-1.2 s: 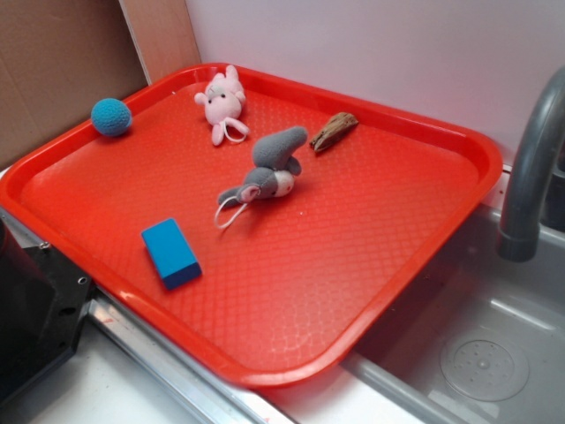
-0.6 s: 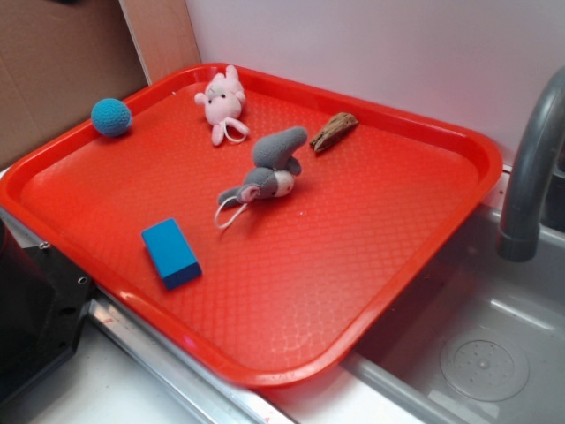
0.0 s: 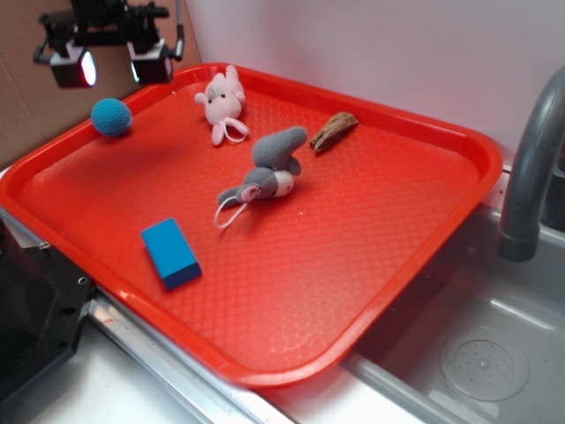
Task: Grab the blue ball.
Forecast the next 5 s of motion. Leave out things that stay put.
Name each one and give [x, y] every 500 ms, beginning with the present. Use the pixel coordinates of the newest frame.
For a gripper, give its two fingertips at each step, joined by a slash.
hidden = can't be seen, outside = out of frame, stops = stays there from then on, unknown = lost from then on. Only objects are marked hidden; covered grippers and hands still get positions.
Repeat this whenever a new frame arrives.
blue crocheted ball: [111, 117] [111, 118] [110, 121] [115, 121] [121, 121] [121, 121] [124, 123] [96, 62] [66, 0] hidden hidden
robot's right gripper: [82, 88]/[144, 85] [89, 111]/[146, 100] [95, 121]/[151, 112] [107, 126]/[153, 122] [125, 129]/[150, 128] [129, 129]/[147, 129] [127, 127]/[144, 127] [90, 69]/[107, 69] outside outside outside

